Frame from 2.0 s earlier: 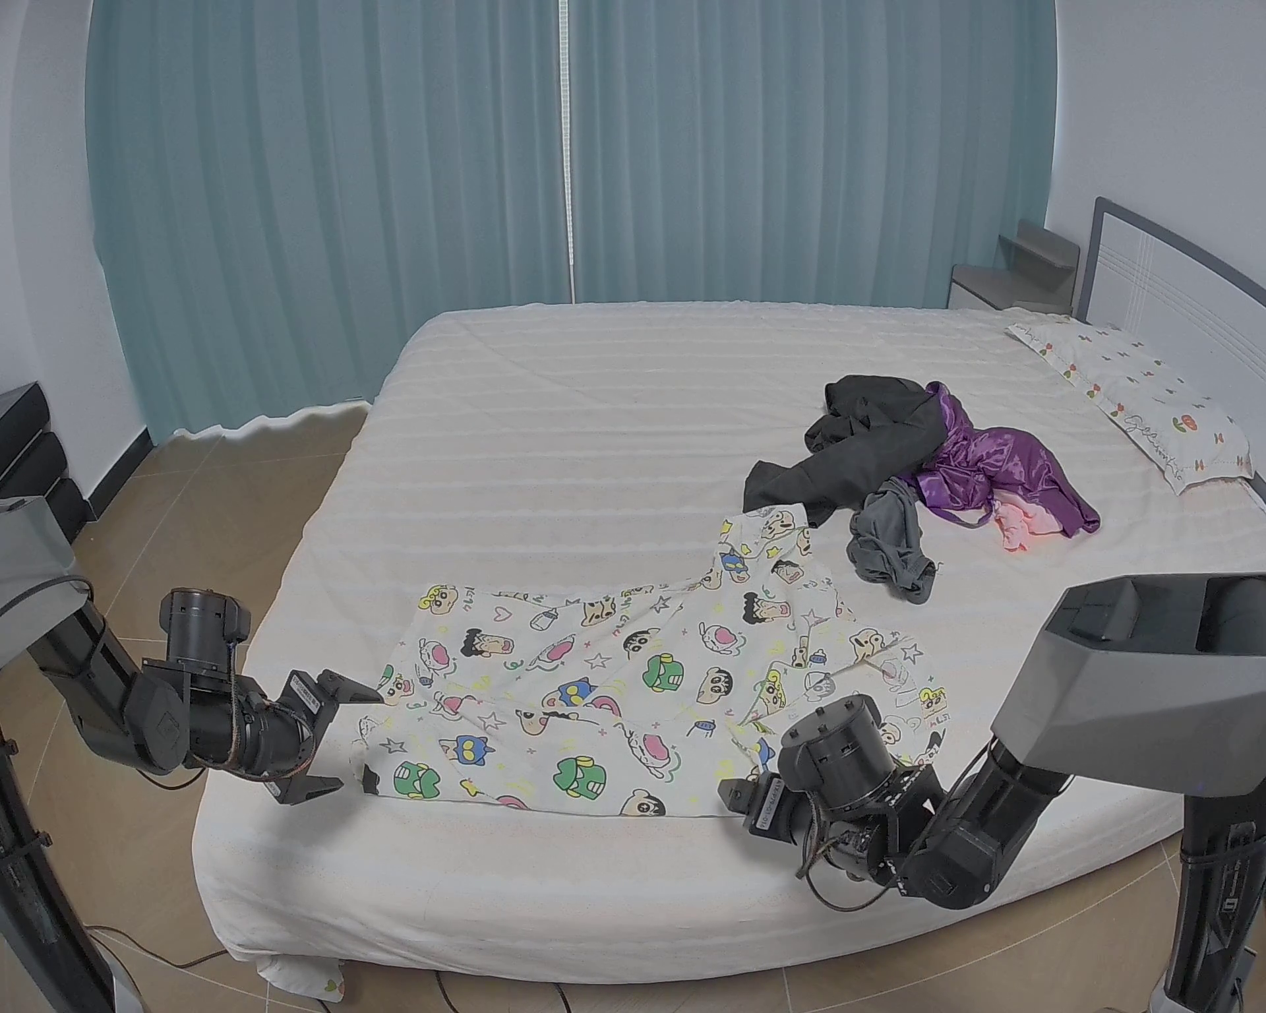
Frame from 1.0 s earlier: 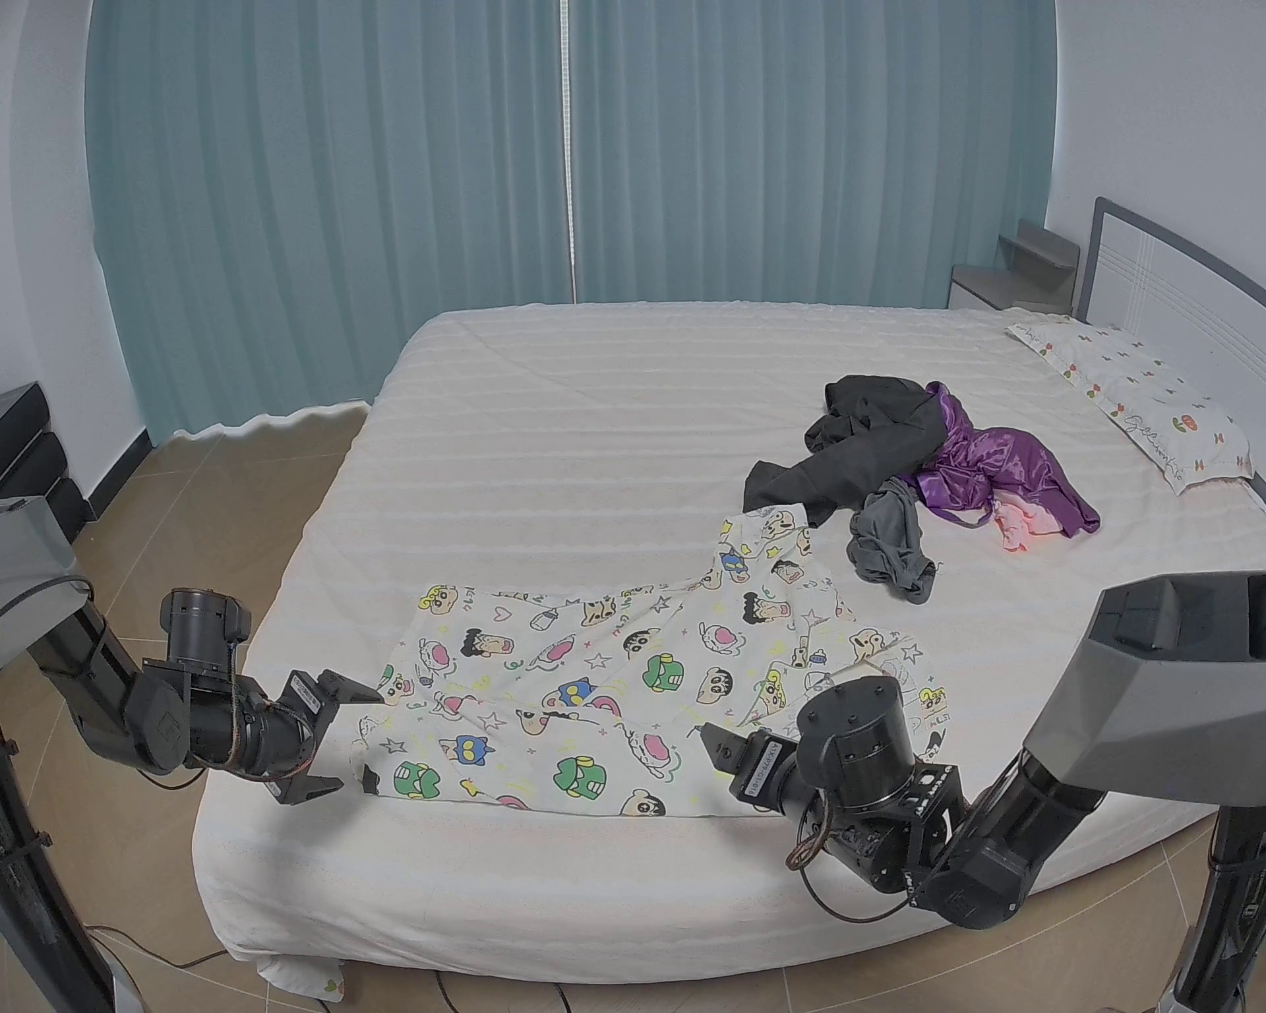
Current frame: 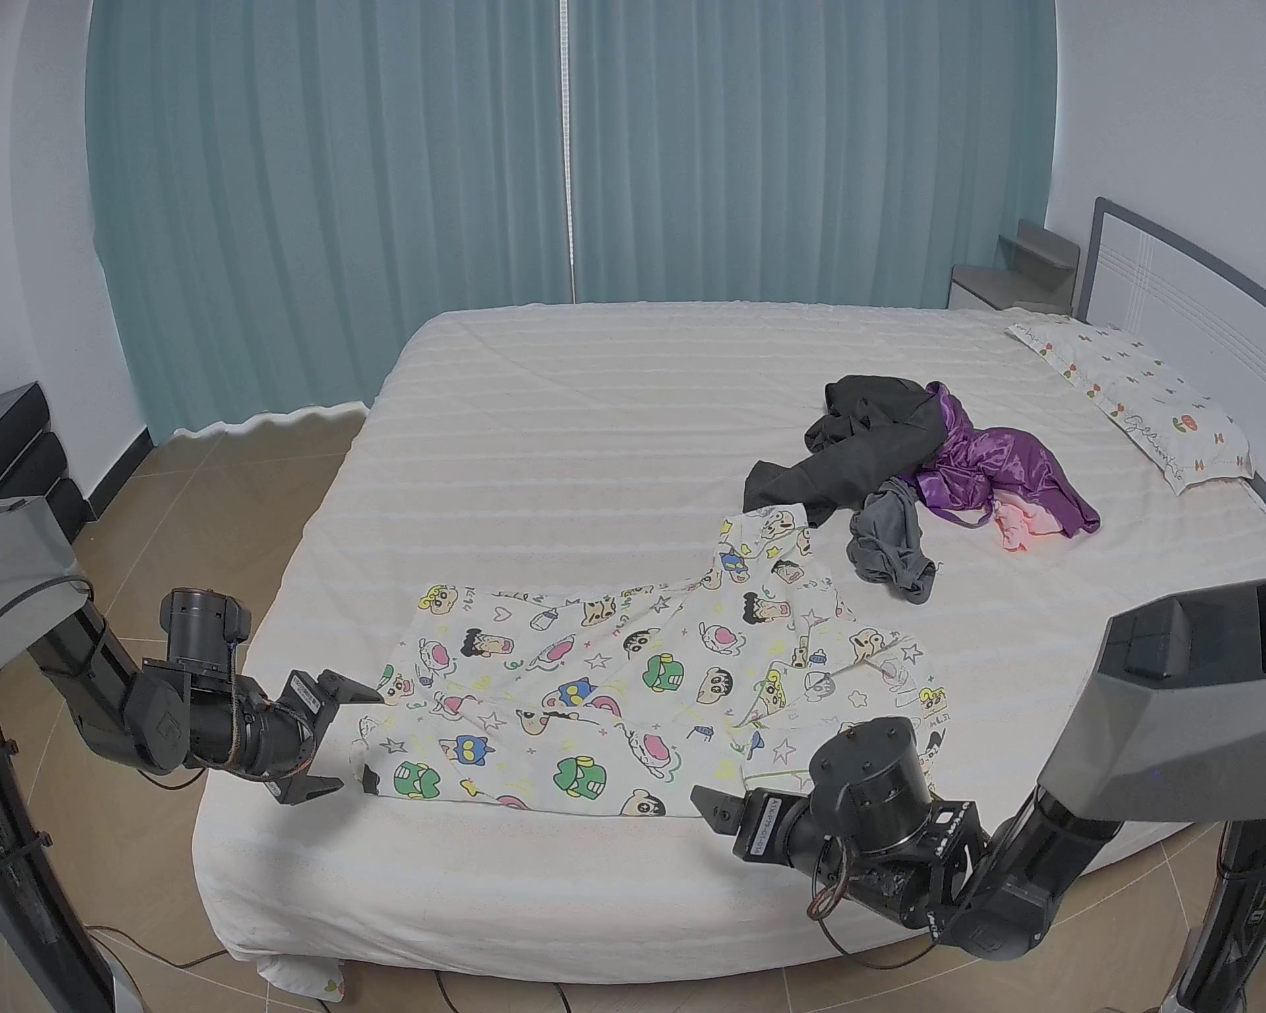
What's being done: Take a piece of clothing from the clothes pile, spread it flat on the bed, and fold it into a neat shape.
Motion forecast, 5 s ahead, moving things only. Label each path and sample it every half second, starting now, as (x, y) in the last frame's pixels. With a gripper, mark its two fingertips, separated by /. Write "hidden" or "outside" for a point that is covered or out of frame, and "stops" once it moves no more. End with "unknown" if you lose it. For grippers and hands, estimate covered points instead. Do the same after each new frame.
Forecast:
white cartoon-print shirt: (667, 694) (667, 694) (667, 694) (667, 702) (667, 731) (669, 760) stops
robot's left gripper: (340, 781)/(379, 702) (341, 779)/(379, 700) (344, 780)/(382, 700) (340, 750)/(371, 666) (339, 754)/(369, 672) (340, 758)/(390, 704) (342, 737)/(403, 732) (347, 772)/(405, 778) (345, 756)/(401, 766) (356, 769)/(412, 780) (357, 776)/(412, 786)
robot's right gripper: (701, 791)/(797, 806) (755, 749)/(842, 772) (774, 741)/(852, 771) (815, 682)/(880, 731) (827, 679)/(888, 729) (825, 685)/(887, 734) (821, 701)/(883, 748) (814, 716)/(878, 761) (810, 720)/(874, 764) stops

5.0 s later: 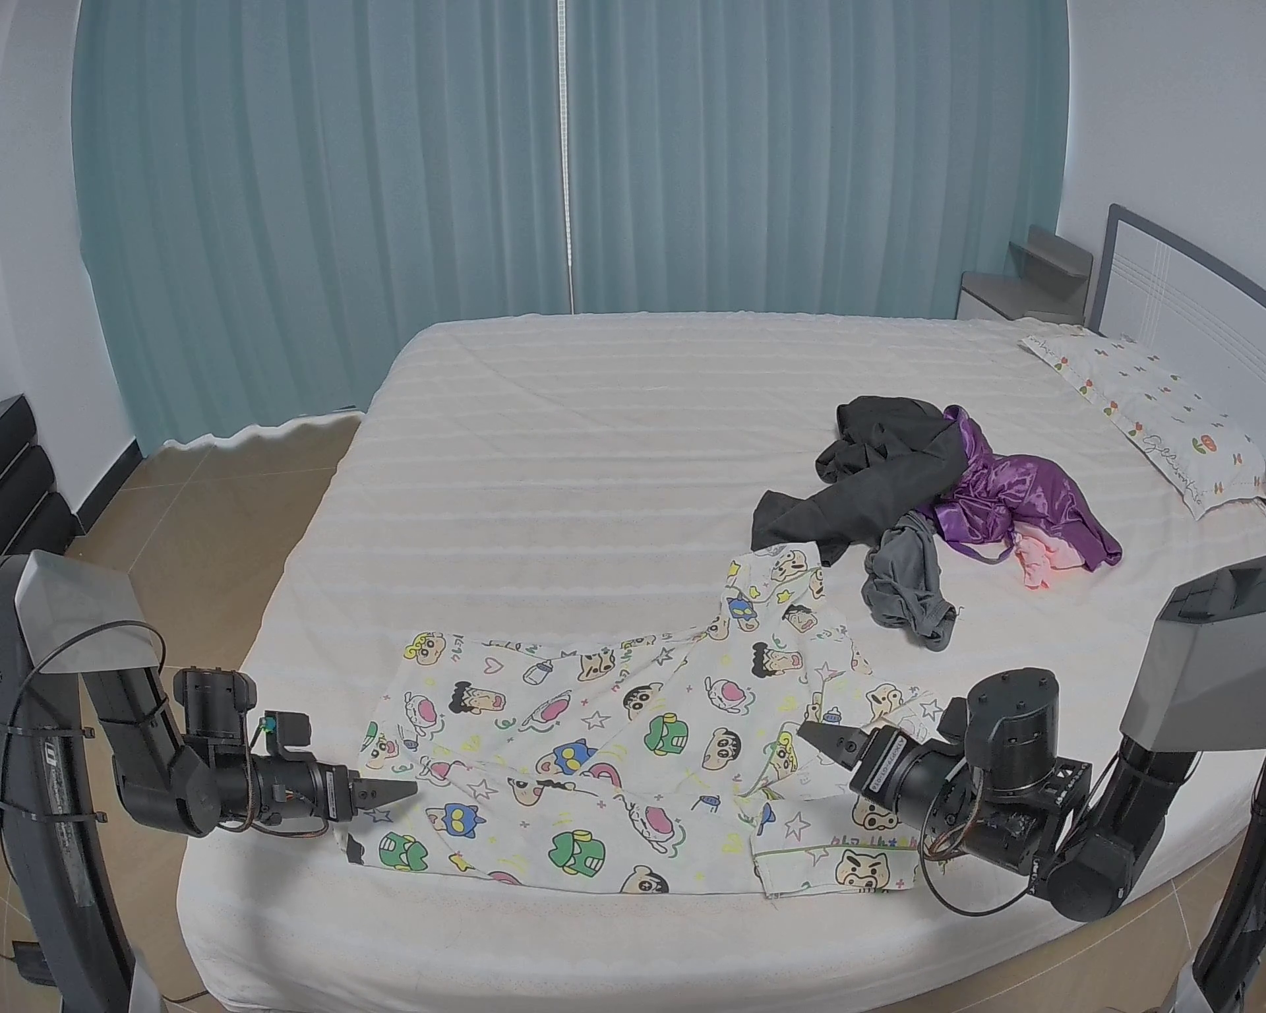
robot's left gripper: (357, 776)/(412, 786) (376, 782)/(384, 783) (368, 785)/(371, 786) (358, 793)/(360, 793) (344, 806)/(347, 806) (335, 821)/(338, 821) (334, 825)/(338, 825) (303, 815)/(363, 829) (311, 781)/(361, 784) (347, 767)/(396, 764) (352, 773)/(402, 771)
robot's right gripper: (806, 727)/(871, 770) (806, 728)/(871, 770) (807, 727)/(872, 769) (807, 727)/(872, 770) (808, 727)/(872, 769) (808, 727)/(873, 770) (808, 729)/(873, 771) (830, 722)/(897, 758) (860, 794)/(924, 792) (865, 825)/(923, 817) (852, 842)/(911, 830)

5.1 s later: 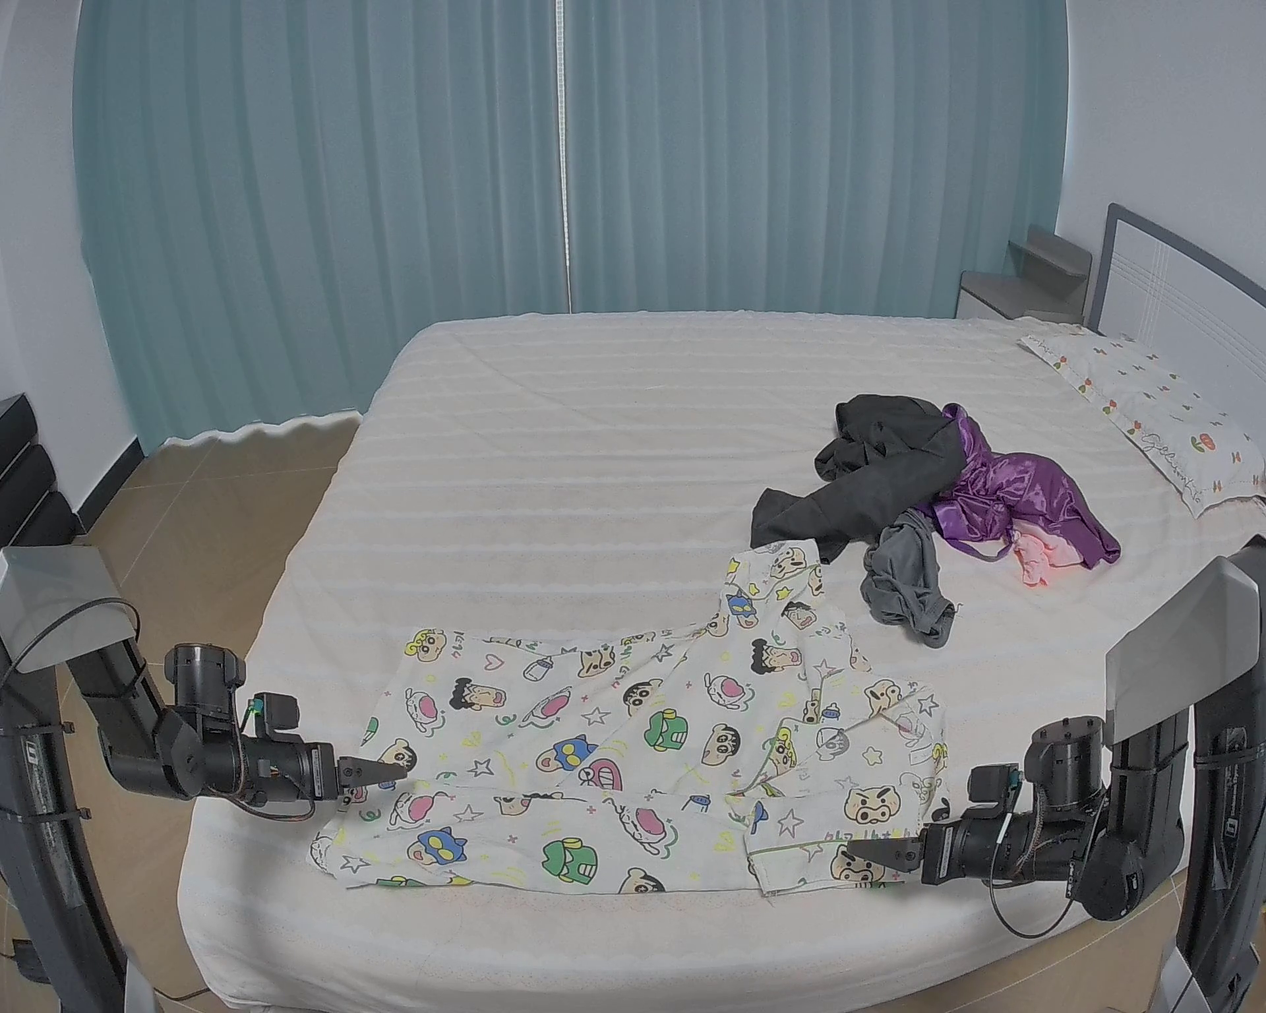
white cartoon-print shirt: (657, 756) (655, 756) (656, 755) (657, 754) (659, 752) (661, 752) (661, 763) (661, 816) (660, 827) stops
robot's left gripper: (351, 774)/(403, 773) (378, 780)/(380, 781) (372, 773)/(375, 773) (368, 755)/(371, 754) (383, 752)/(386, 751) (341, 748)/(398, 727) (319, 705)/(362, 660) (319, 692)/(362, 652) (364, 689)/(417, 661) (387, 705)/(445, 692) (416, 708)/(419, 708)
robot's right gripper: (851, 844)/(910, 831) (877, 839)/(882, 838) (891, 824)/(894, 824) (900, 806)/(902, 806) (902, 802)/(905, 801) (887, 796)/(949, 796) (910, 722)/(966, 743) (913, 700)/(967, 724) (898, 716)/(954, 737) (881, 735)/(940, 754) (862, 694)/(922, 715)

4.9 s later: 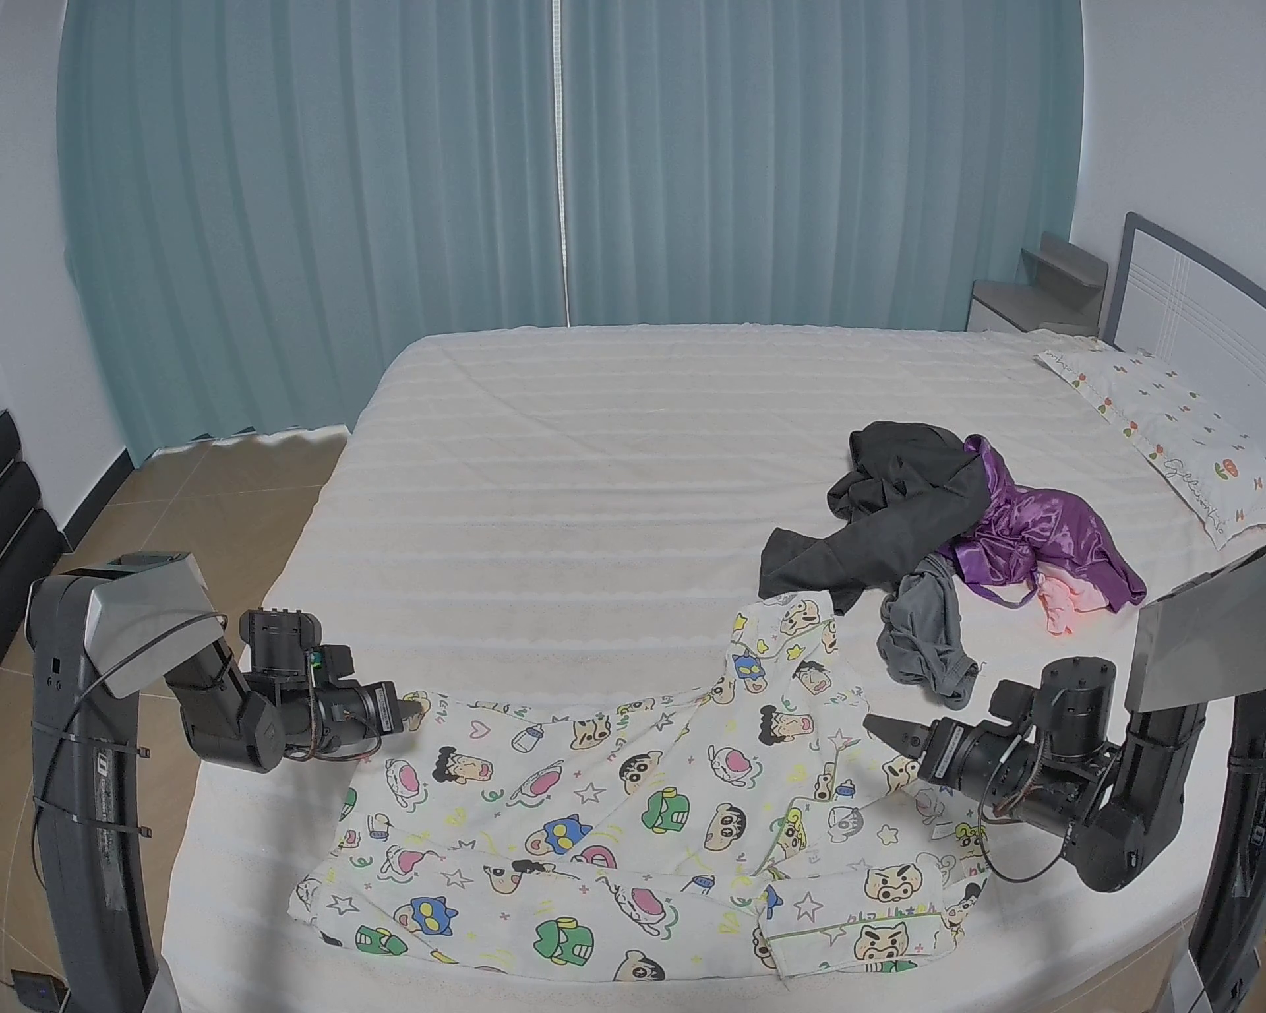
white cartoon-print shirt: (659, 827) (657, 825) (649, 819) (645, 817) (645, 817) (644, 816) (641, 810) (640, 815) (639, 826) (637, 840) (635, 854)
robot's left gripper: (417, 708)/(419, 708) (407, 679)/(410, 678) (374, 665)/(376, 663) (365, 650)/(367, 649) (365, 656)/(368, 655) (362, 648)/(364, 647) (355, 624)/(358, 622) (358, 636)/(360, 635) (345, 647)/(348, 646) (332, 682)/(334, 681) (328, 756)/(330, 756)
robot's right gripper: (868, 711)/(928, 731) (836, 659)/(901, 687) (818, 636)/(882, 665) (798, 656)/(863, 678) (813, 678)/(829, 682) (836, 669)/(839, 669) (844, 666)/(847, 667) (855, 676)/(857, 677) (864, 710)/(867, 711) (873, 762)/(876, 762) (874, 834)/(877, 832)

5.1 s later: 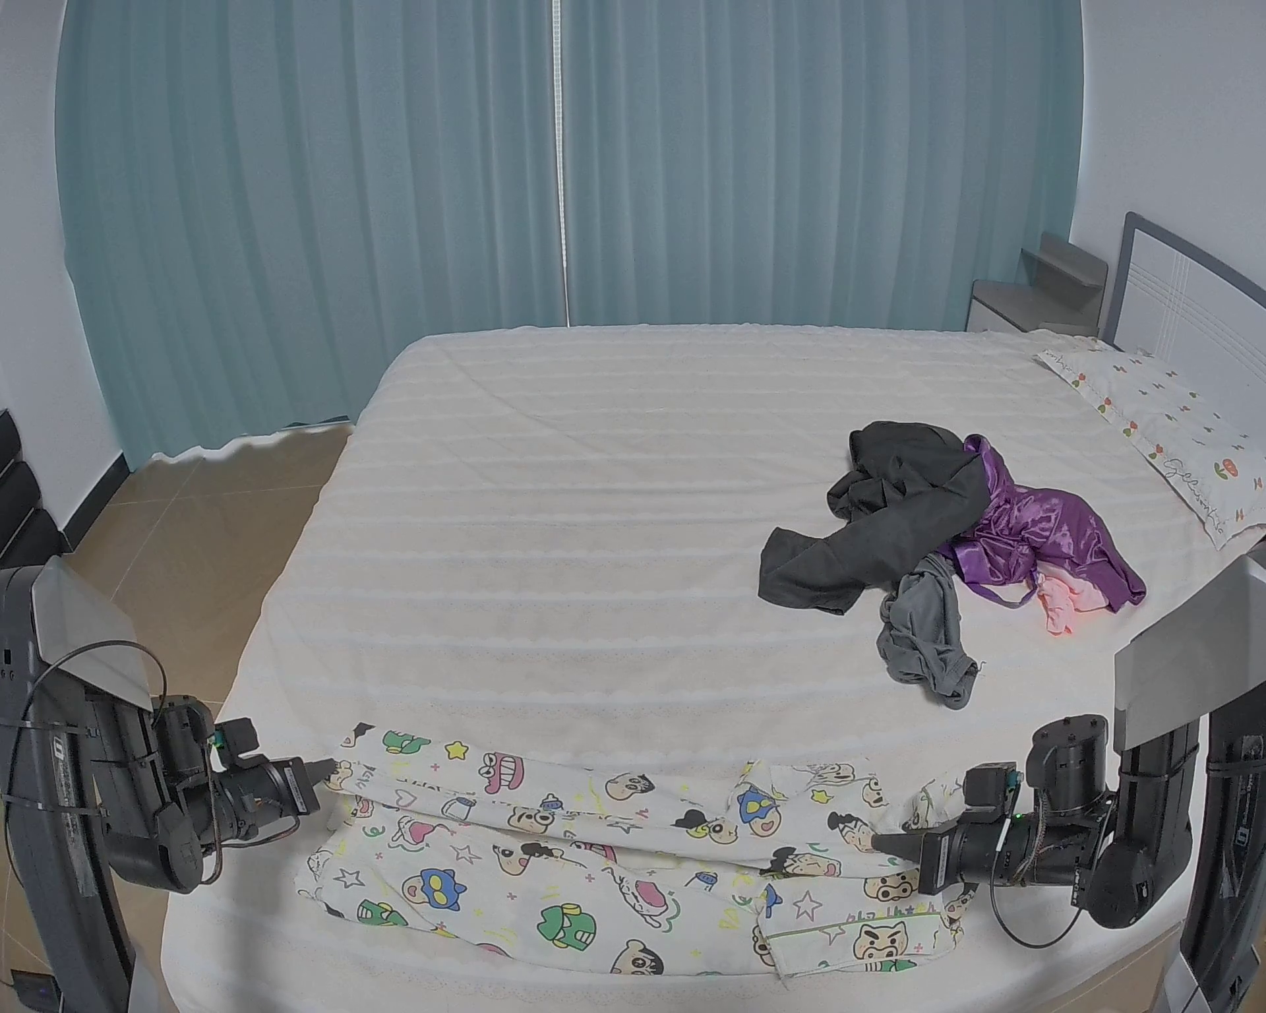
robot's left gripper: (329, 767)/(331, 766) (316, 795)/(348, 793) (269, 791)/(306, 754) (257, 750)/(265, 682) (260, 741)/(273, 677) (266, 757)/(287, 698) stops
robot's right gripper: (877, 841)/(880, 840) (861, 882)/(906, 862) (889, 823)/(948, 811) (867, 796)/(921, 808) (852, 800)/(909, 819) (882, 791)/(885, 792) (894, 768)/(896, 769) (872, 758)/(922, 785) (863, 821)/(924, 830) (863, 850)/(930, 846) (873, 841)/(941, 838)

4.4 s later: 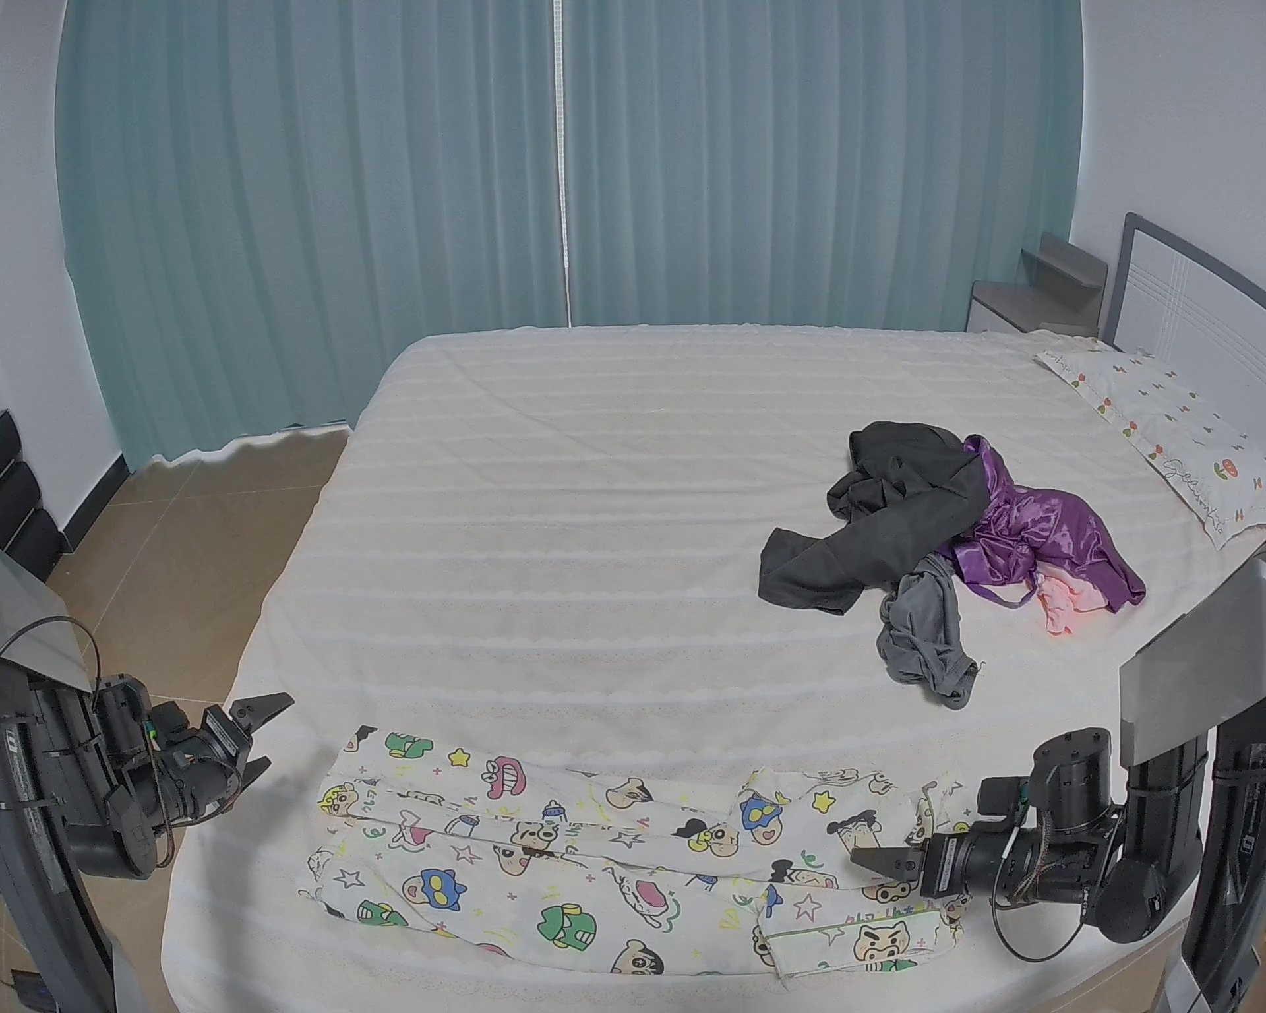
robot's left gripper: (267, 759)/(289, 701) (267, 761)/(290, 703) (268, 761)/(290, 703) (269, 763)/(292, 705) (269, 763)/(292, 705) (270, 764)/(293, 706) (270, 764)/(293, 706) (270, 763)/(293, 706) (270, 763)/(293, 705) (284, 745)/(310, 691) (330, 762)/(375, 718)
robot's right gripper: (858, 852)/(924, 847) (872, 841)/(940, 837) (874, 852)/(942, 850) (874, 856)/(941, 857) (864, 821)/(926, 834) (874, 823)/(914, 831) (903, 813)/(906, 814) (906, 799)/(908, 800) (904, 812)/(911, 813) (885, 816)/(947, 830) (910, 781)/(975, 798)

